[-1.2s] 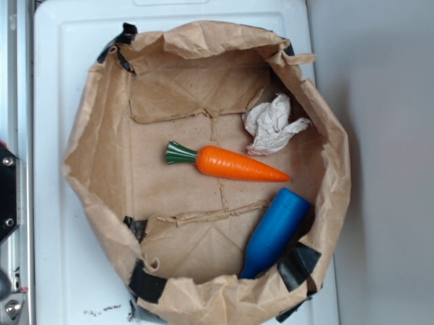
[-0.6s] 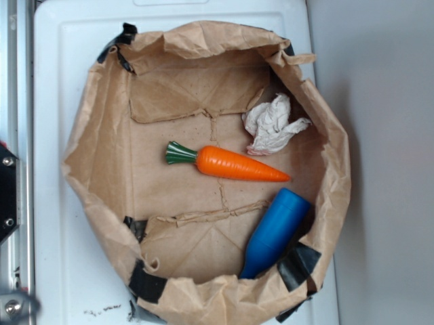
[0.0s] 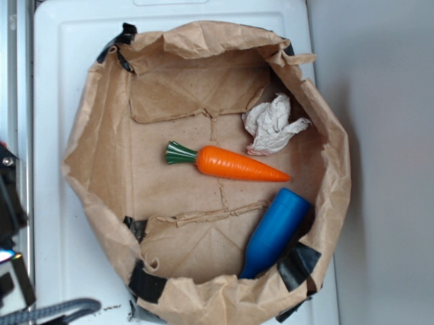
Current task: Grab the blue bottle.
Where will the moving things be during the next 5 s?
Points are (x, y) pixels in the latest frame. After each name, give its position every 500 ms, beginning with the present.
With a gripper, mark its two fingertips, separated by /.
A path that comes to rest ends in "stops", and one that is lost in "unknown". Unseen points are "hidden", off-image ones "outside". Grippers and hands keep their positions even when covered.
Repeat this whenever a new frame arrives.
blue bottle: (274, 234) (274, 234) (274, 234) (274, 233) (274, 231) (272, 230) (254, 227) (242, 226) (246, 227) (248, 225) (252, 224)
black robot gripper: outside outside (146, 220)/(146, 156) (208, 208)/(201, 147) (270, 196)/(257, 138) (287, 194)/(271, 137) (241, 201)/(230, 143) (206, 204)/(194, 147) (214, 212)/(194, 157) (228, 230)/(216, 177) (241, 247)/(249, 194)

